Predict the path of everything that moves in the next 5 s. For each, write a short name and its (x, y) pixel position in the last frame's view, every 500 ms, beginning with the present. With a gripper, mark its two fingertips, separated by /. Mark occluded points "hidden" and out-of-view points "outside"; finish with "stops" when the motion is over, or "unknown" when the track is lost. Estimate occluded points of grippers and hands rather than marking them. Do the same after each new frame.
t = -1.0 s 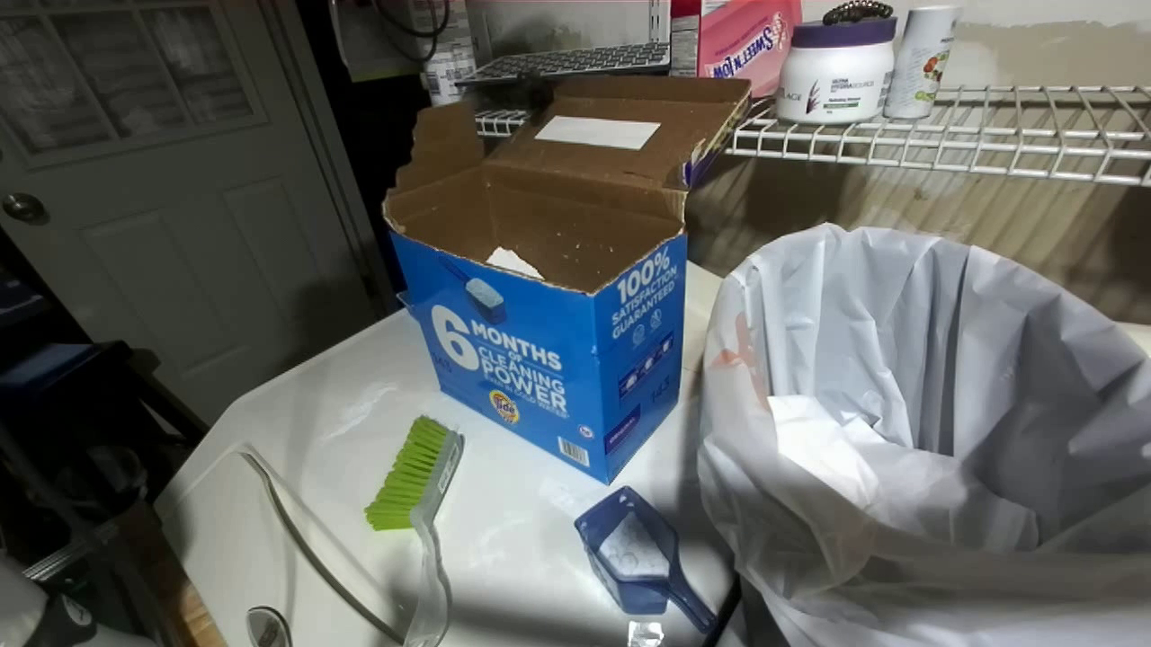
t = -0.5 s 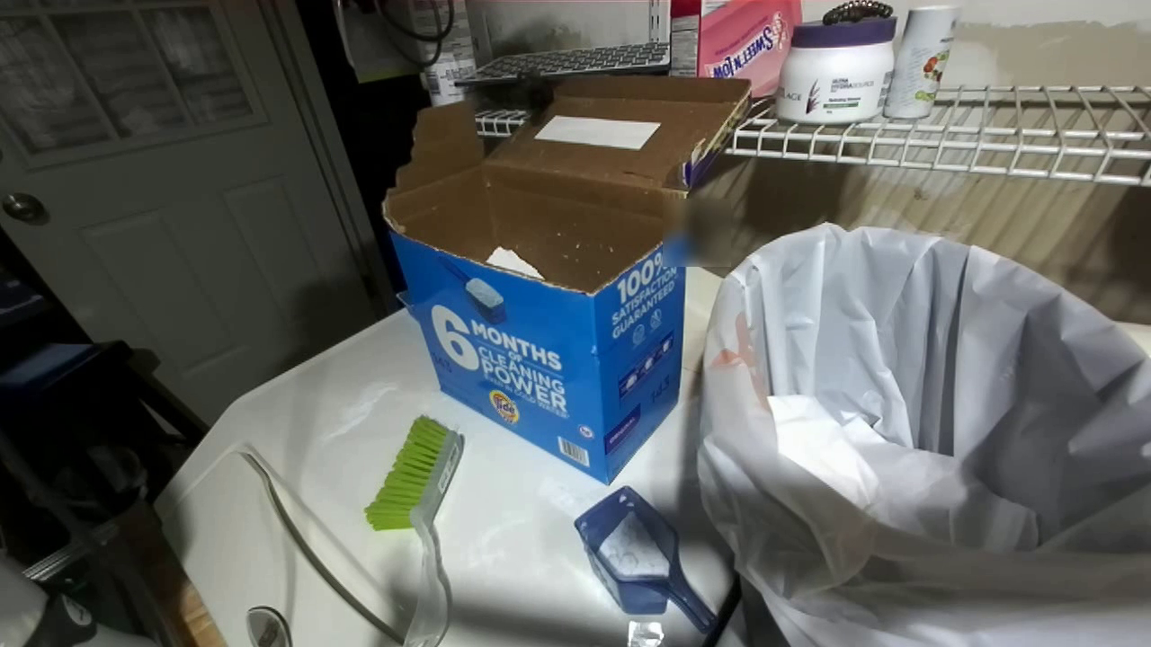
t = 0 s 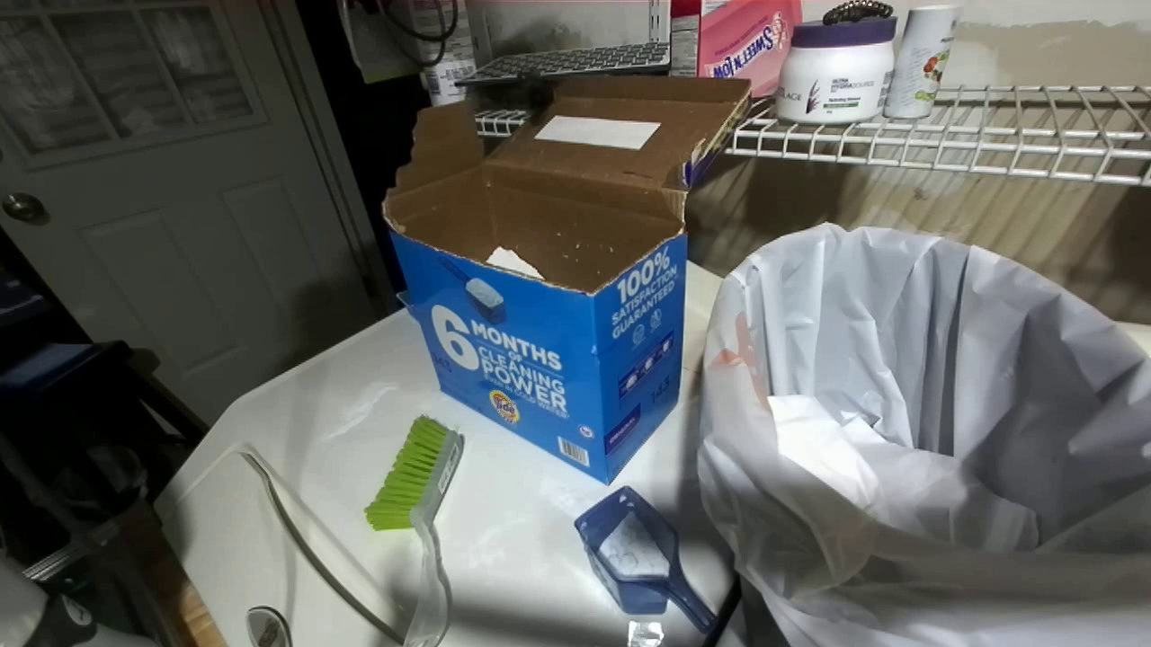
gripper: (341, 7)/outside (352, 8)/outside (360, 13)/outside (366, 16)/outside (373, 17)/outside (377, 17)/outside (364, 0)/outside outside stops

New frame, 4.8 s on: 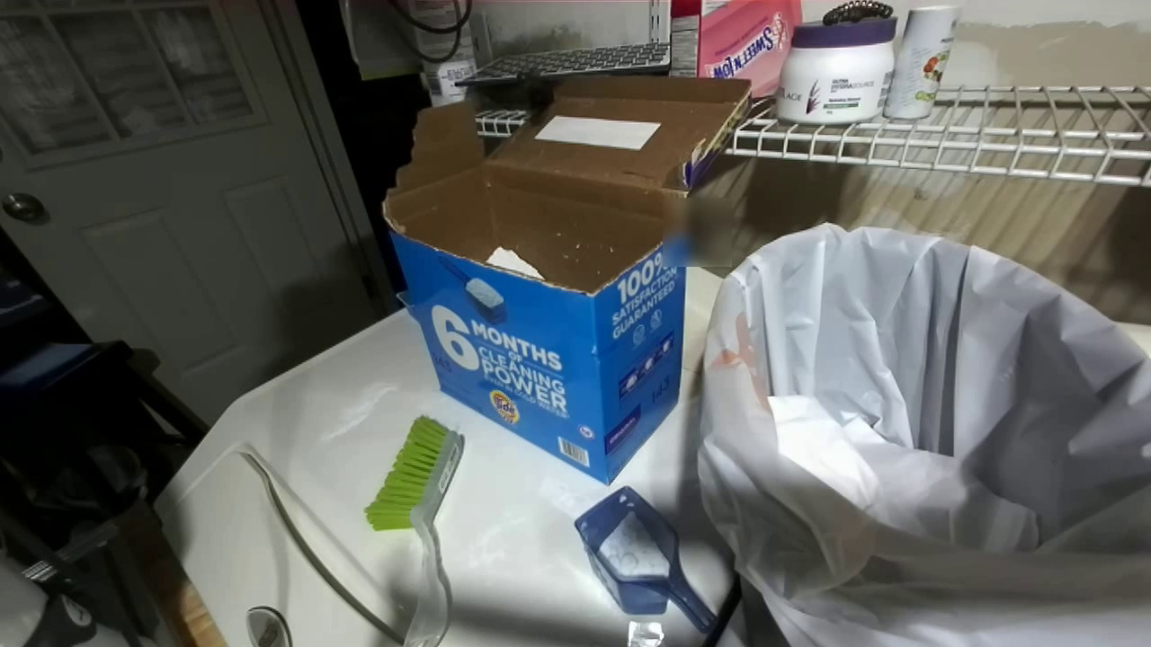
gripper: outside outside outside outside (398, 0)/outside (402, 5)/outside (405, 6)/outside (410, 10)/outside outside outside outside

